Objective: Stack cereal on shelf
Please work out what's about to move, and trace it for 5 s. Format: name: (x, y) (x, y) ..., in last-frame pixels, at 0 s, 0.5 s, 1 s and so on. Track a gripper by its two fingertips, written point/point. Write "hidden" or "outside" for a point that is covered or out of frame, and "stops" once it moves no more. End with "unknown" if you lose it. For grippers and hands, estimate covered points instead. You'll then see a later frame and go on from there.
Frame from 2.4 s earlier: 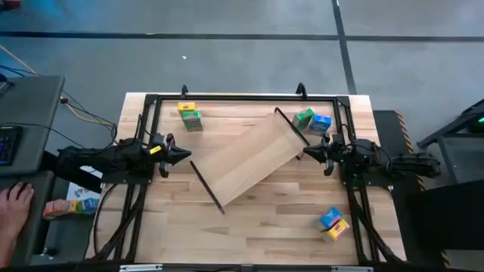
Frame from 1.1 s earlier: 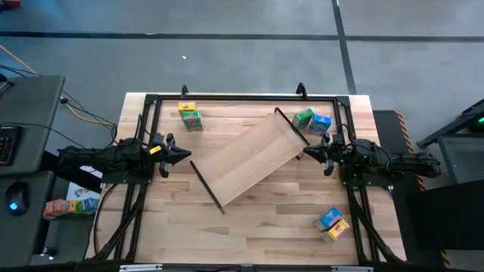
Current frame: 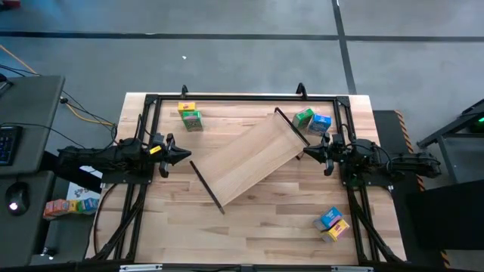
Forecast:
blue cereal box: (319, 125) (319, 125) (319, 125) (319, 125) (319, 125) (319, 125) (319, 125) (319, 125) (324, 126) (315, 113) (282, 113)
robot's right gripper: (303, 150)/(303, 150) (303, 150)/(303, 150) (303, 150)/(303, 150) (304, 146)/(304, 146) (331, 105)/(331, 105) (318, 117)/(329, 111) (321, 121)/(328, 112) (319, 125)/(324, 116) (323, 125)/(324, 122) (329, 108)/(331, 106) (290, 114)/(291, 111)

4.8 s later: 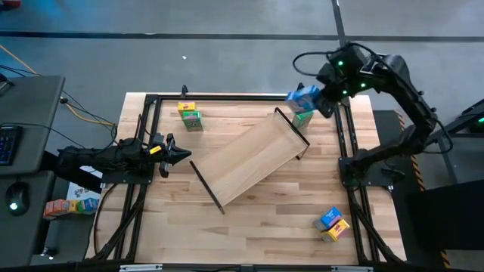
blue cereal box: (302, 99) (275, 118) (270, 122) (271, 121) (273, 120) (274, 119) stops
robot's right gripper: (310, 102)/(312, 100) (277, 119)/(277, 116) (277, 121)/(276, 118) (277, 125)/(276, 116) (280, 120)/(279, 110) (278, 108)/(279, 99) (295, 129)/(295, 128) (282, 129)/(282, 129) (279, 123)/(279, 123) (282, 118)/(282, 118) (301, 133)/(301, 133)

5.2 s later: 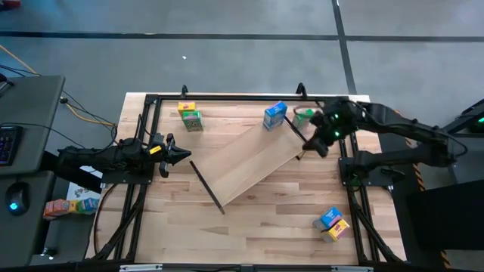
robot's right gripper: (302, 150)/(303, 149) (318, 193)/(315, 184) (333, 215)/(324, 202) (330, 227)/(322, 214) (330, 223)/(322, 210) (323, 214)/(319, 199) (328, 218)/(326, 203) (326, 220)/(325, 206) (324, 221)/(323, 209) (322, 215)/(321, 208) (308, 177)/(308, 169)

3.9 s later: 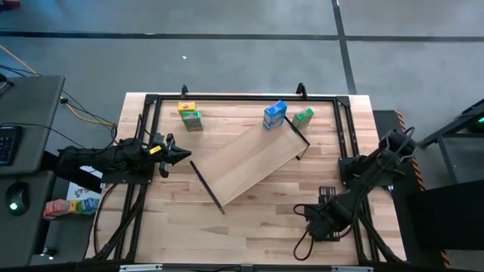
robot's right gripper: (325, 222)/(325, 209) (321, 216)/(321, 209) (317, 194)/(316, 187) (288, 141)/(287, 134) (284, 132)/(282, 126) (283, 135)/(281, 129) (284, 137)/(280, 125) (278, 128)/(276, 114) (295, 152)/(295, 147) (290, 143)/(290, 143) (289, 134)/(289, 134)

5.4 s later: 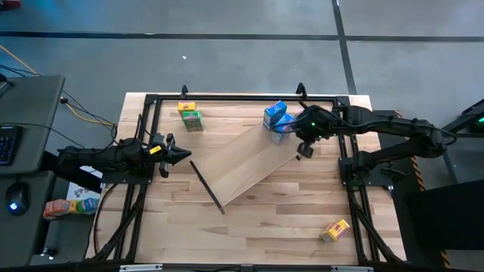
green cereal box: (193, 121) (193, 121) (193, 121) (193, 121) (193, 121) (192, 120) (192, 120) (192, 120) (194, 116) (198, 109) (215, 116)
robot's left gripper: (191, 154)/(191, 154) (191, 152)/(191, 152) (183, 135)/(183, 135) (187, 118)/(194, 124) (191, 110)/(199, 119) (195, 111)/(196, 123) (198, 109)/(197, 122) (198, 111)/(199, 123) (196, 114)/(197, 123) (198, 112)/(198, 117) (214, 100)/(216, 105)
robot's right gripper: (296, 135)/(296, 135) (300, 141)/(300, 141) (285, 131)/(285, 131) (284, 128)/(284, 128) (291, 126)/(291, 126) (290, 128)/(290, 128) (290, 130)/(290, 130) stops

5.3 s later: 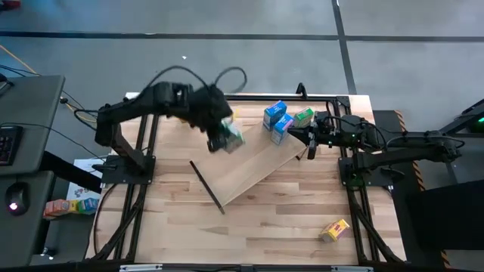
green cereal box: (231, 138) (238, 144) (246, 138) (251, 134) stops
robot's left gripper: (226, 129)/(228, 134) (237, 135)/(240, 140) (246, 129)/(249, 134) (247, 125)/(252, 135) (250, 113)/(255, 124) (228, 81)/(233, 93) (210, 96)/(212, 104) (201, 93)/(204, 100) (203, 97)/(205, 104) stops
robot's right gripper: (287, 130)/(287, 130) (287, 130)/(287, 130) (287, 130)/(287, 130) (287, 130)/(287, 130) (288, 127)/(288, 127) (295, 111)/(296, 109) (298, 107)/(302, 100) (319, 105)/(328, 107) (308, 107)/(315, 113) (304, 105)/(311, 110) (301, 105)/(312, 113)

